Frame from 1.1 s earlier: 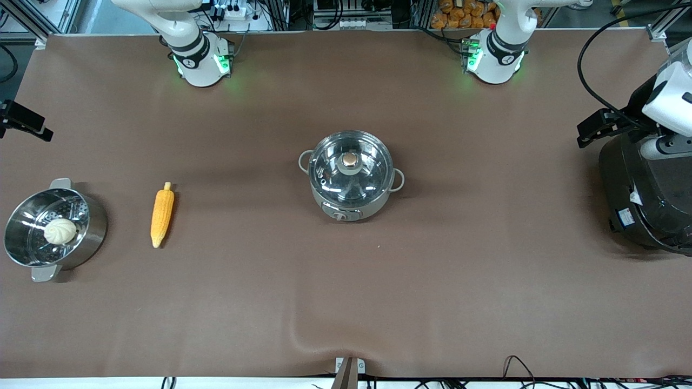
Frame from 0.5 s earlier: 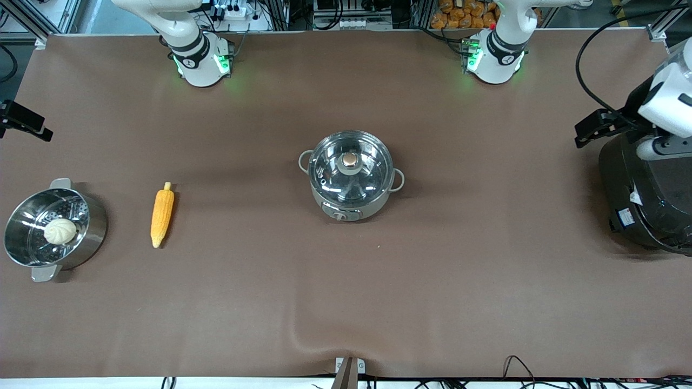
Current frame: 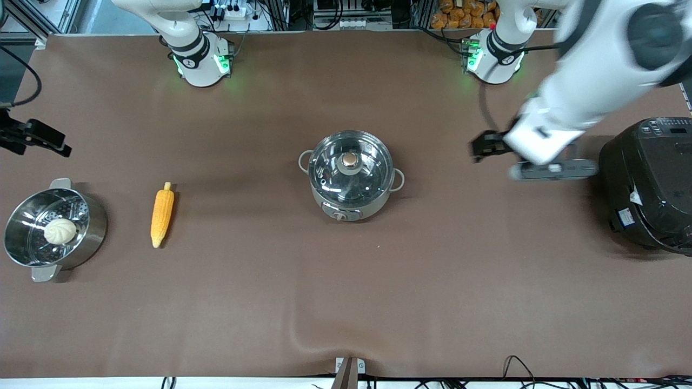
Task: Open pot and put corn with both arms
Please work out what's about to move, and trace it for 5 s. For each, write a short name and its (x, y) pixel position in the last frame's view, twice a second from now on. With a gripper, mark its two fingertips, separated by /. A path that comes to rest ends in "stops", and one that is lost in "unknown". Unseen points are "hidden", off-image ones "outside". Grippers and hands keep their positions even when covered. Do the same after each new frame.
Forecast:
yellow corn cob: (162, 215) (162, 215) (162, 215) (159, 216) (156, 217) (152, 218) (158, 210) (220, 196) (312, 178) (355, 173) (351, 175)
glass pot lid with knob: (350, 168) (350, 168) (350, 168) (351, 168) (351, 168) (352, 169) (385, 175) (444, 190) (517, 209) (517, 211) (508, 204)
robot's left gripper: (477, 159)/(518, 157) (378, 160)/(414, 154) (339, 158)/(370, 150) (335, 161)/(364, 154) (340, 162)/(359, 157) (341, 162)/(357, 158) (354, 164)/(372, 158) (454, 180)/(475, 176) (524, 205)/(544, 204) (512, 207)/(529, 206) (505, 200)/(520, 199)
robot's right gripper: (25, 151)/(67, 153) (70, 178)/(105, 181) (121, 192)/(150, 194) (142, 207)/(170, 206) (152, 212)/(165, 212) (146, 214)/(156, 214) (138, 204)/(150, 204) (208, 191)/(220, 193) (311, 172)/(322, 174) (353, 166)/(363, 168) (338, 167)/(360, 175)

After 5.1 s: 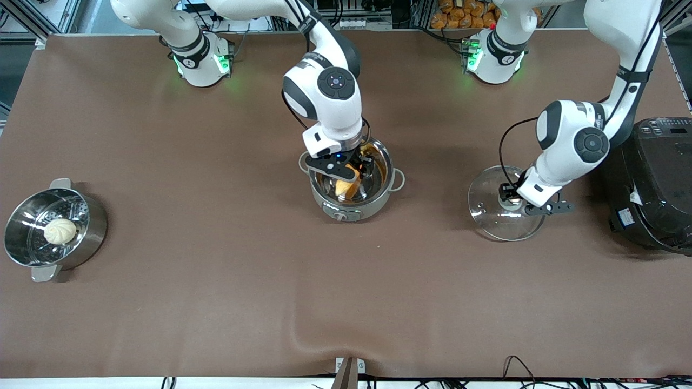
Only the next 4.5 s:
robot's left gripper: (504, 199)/(519, 197) (499, 192)/(514, 191) (505, 203)/(535, 201) (549, 195)/(587, 191) (575, 177)/(617, 172) (591, 156)/(637, 150) (599, 147)/(644, 140) (591, 147)/(636, 141) (590, 146)/(636, 141) (583, 144)/(630, 142)
robot's right gripper: (335, 167)/(360, 176) (256, 173)/(290, 183) (140, 189)/(178, 196) (47, 157)/(85, 166) (29, 148)/(72, 150) (25, 146)/(70, 148) (25, 146)/(70, 148) (19, 141)/(64, 143) (21, 142)/(66, 144) (24, 144)/(68, 145)

